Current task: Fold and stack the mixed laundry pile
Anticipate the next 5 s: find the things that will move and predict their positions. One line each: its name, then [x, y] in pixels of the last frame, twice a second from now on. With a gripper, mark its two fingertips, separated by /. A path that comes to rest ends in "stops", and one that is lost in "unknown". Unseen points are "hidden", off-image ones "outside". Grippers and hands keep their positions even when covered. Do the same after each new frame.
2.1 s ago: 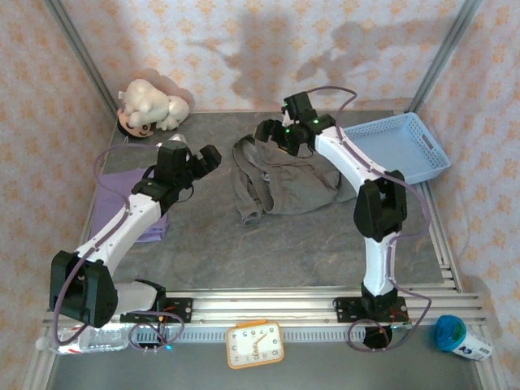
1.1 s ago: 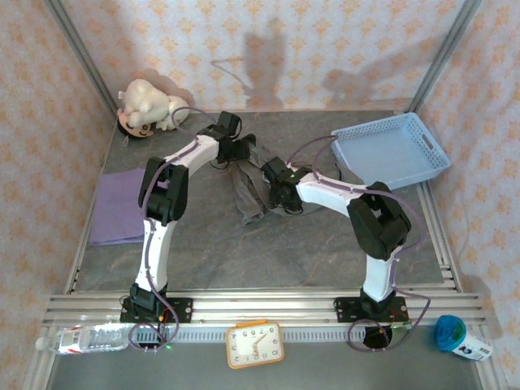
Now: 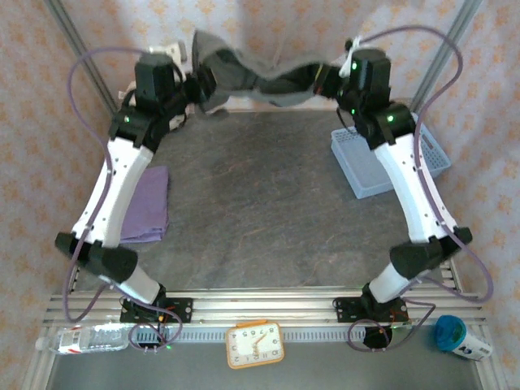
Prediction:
gray drawstring shorts: [252, 77] [249, 124] [248, 154] [248, 158] [248, 159] [250, 157] [252, 160] [262, 179] stops
robot's left gripper: [195, 79]/[209, 75] [197, 203]/[224, 194] [200, 192]/[223, 182] [222, 190]/[222, 190] [262, 209]/[279, 203] [193, 170]/[209, 159] [183, 171]/[198, 159] [187, 177]/[202, 167] [196, 198]/[203, 193] [223, 146]/[239, 145] [176, 185]/[196, 178]
robot's right gripper: [323, 72]/[323, 72] [312, 195]/[327, 202] [294, 181]/[309, 188] [307, 182]/[310, 184] [311, 153]/[324, 159] [245, 182]/[260, 184] [263, 212]/[267, 211] [299, 208]/[318, 208] [292, 188]/[310, 192] [296, 191]/[314, 196] [296, 193]/[313, 198]

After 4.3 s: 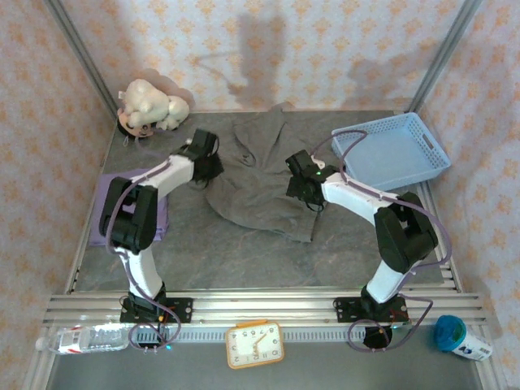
gray drawstring shorts: [266, 176] [264, 176] [262, 177] [264, 177] [267, 177] [269, 176] [263, 179] [255, 185] stops
robot's left gripper: [213, 171]/[213, 171] [199, 175]/[221, 174] [186, 199]/[191, 197] [189, 200]/[199, 195] [210, 175]/[219, 170] [217, 176]/[219, 175] [199, 190]/[199, 190] [181, 195]/[200, 189] [192, 196]/[210, 190] [189, 204]/[207, 196] [219, 136]/[225, 133]
robot's right gripper: [295, 190]/[313, 195] [296, 191]/[313, 196] [297, 195]/[313, 200] [297, 194]/[313, 198] [297, 194]/[313, 199] [298, 198]/[315, 202] [304, 206]/[320, 210] [306, 200]/[323, 204] [302, 204]/[317, 209] [311, 194]/[327, 200] [303, 158]/[317, 164]

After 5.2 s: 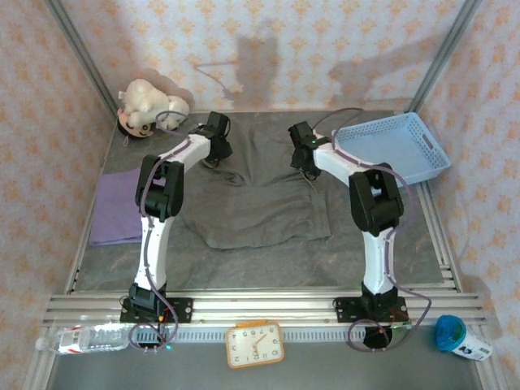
gray drawstring shorts: [255, 187] [247, 193] [247, 193] [247, 193] [248, 189] [250, 179] [250, 170] [245, 164] [245, 164] [248, 165] [255, 173]
robot's left gripper: [216, 155]/[222, 152] [185, 178]/[197, 169] [180, 185]/[199, 175] [181, 242]/[198, 232] [188, 247]/[201, 237] [199, 226]/[199, 226] [187, 171]/[187, 171] [183, 137]/[199, 124] [201, 157]/[218, 148] [203, 170]/[218, 163] [204, 183]/[219, 176]
robot's right gripper: [301, 162]/[313, 167] [295, 162]/[307, 168] [305, 181]/[325, 187] [312, 219]/[331, 226] [314, 219]/[321, 222] [319, 214]/[319, 214] [314, 165]/[314, 165] [307, 123]/[319, 133] [290, 149]/[300, 153] [297, 144]/[302, 146] [305, 165]/[311, 169]

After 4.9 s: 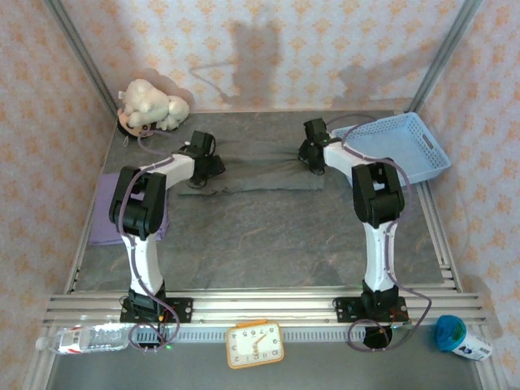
gray drawstring shorts: [253, 167] [259, 196] [262, 208] [259, 207] [256, 203] [256, 202] [259, 202] [262, 202] [262, 201] [264, 200] [273, 198]
robot's left gripper: [203, 175]/[218, 168] [208, 210]/[226, 201] [207, 192]/[225, 187] [214, 183]/[216, 182] [188, 156]/[205, 150] [211, 177]/[230, 172] [205, 202]/[222, 196] [238, 189]/[238, 189] [259, 197]/[259, 197] [259, 199]/[259, 199] [295, 197]/[295, 197]
robot's right gripper: [304, 156]/[310, 160] [312, 193]/[323, 198] [306, 189]/[320, 195] [306, 195]/[319, 202] [306, 197]/[319, 204] [308, 192]/[322, 200] [309, 186]/[330, 196] [323, 192]/[349, 206] [320, 207]/[336, 224] [327, 202]/[328, 202] [338, 183]/[340, 183]

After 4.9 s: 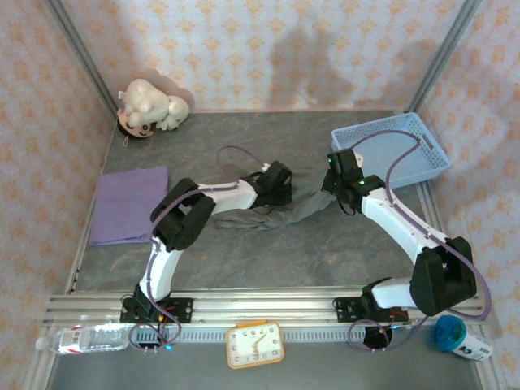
gray drawstring shorts: [275, 197] [265, 198] [255, 199] [249, 199] [247, 199] [254, 200] [269, 202] [275, 204] [278, 205] [269, 208] [261, 210]
robot's left gripper: [286, 196]/[286, 196] [279, 189]/[279, 189] [233, 194]/[233, 194] [223, 188]/[223, 188] [219, 194]/[219, 194] [239, 195]/[239, 195] [293, 203]/[293, 203] [267, 191]/[267, 191] [226, 214]/[226, 214] [228, 212]/[228, 212] [216, 214]/[216, 214]
robot's right gripper: [335, 182]/[337, 182] [337, 186]/[338, 187] [329, 211]/[334, 214] [312, 202]/[337, 212] [303, 202]/[317, 205] [311, 200]/[313, 200] [332, 187]/[334, 187] [342, 180]/[344, 180] [325, 171]/[327, 171] [270, 188]/[274, 187] [254, 176]/[273, 180]

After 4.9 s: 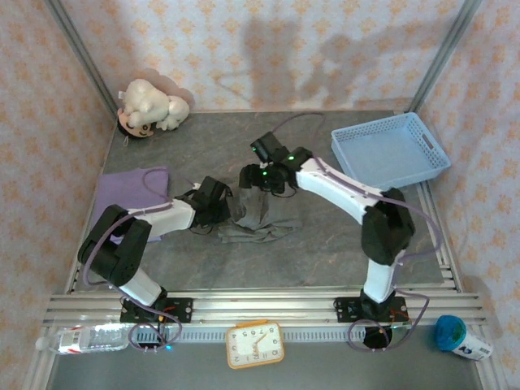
gray drawstring shorts: [261, 210] [262, 211] [263, 211] [264, 211] [262, 211] [254, 211] [246, 210] [249, 210] [252, 210] [254, 209] [256, 207]
robot's left gripper: [221, 213]/[221, 213] [217, 197]/[233, 194] [238, 201]/[249, 199] [246, 199]/[254, 197] [251, 202]/[254, 202] [223, 196]/[223, 196] [204, 208]/[215, 206] [225, 208]/[233, 205] [221, 215]/[228, 213] [232, 179]/[246, 182] [236, 188]/[251, 188]
robot's right gripper: [245, 183]/[266, 186] [281, 177]/[293, 180] [286, 186]/[297, 188] [287, 186]/[298, 188] [288, 186]/[299, 188] [287, 184]/[299, 186] [282, 179]/[292, 180] [256, 175]/[263, 176] [263, 180]/[268, 182] [292, 209]/[303, 213] [279, 189]/[287, 191]

